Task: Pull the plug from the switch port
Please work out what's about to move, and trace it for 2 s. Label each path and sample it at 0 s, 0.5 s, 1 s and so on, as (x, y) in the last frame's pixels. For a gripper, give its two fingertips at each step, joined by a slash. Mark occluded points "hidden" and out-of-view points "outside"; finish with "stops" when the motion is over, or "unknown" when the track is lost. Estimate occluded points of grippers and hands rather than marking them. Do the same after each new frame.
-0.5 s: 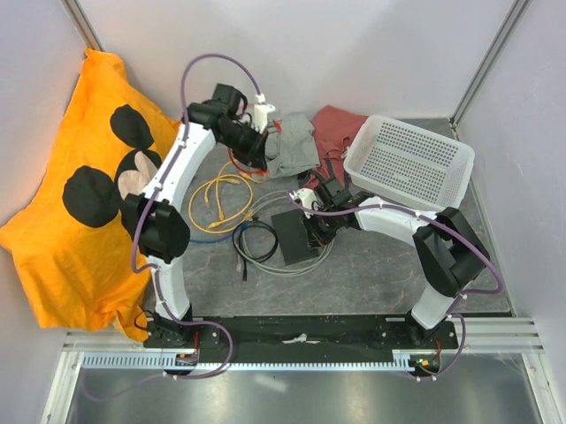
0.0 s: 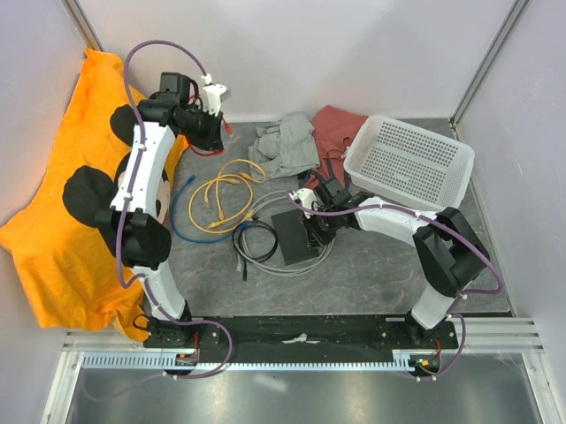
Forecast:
red network cable: (208, 131) (199, 193) (206, 210) stops
robot's left gripper: (221, 148)/(221, 148) (218, 199)/(221, 198) (213, 172)/(232, 171) (228, 118)/(254, 136) (216, 186)/(242, 200)
robot's right gripper: (309, 247)/(309, 247) (309, 247)/(309, 247) (310, 245)/(310, 245) (332, 170)/(357, 156) (369, 198)/(399, 188)

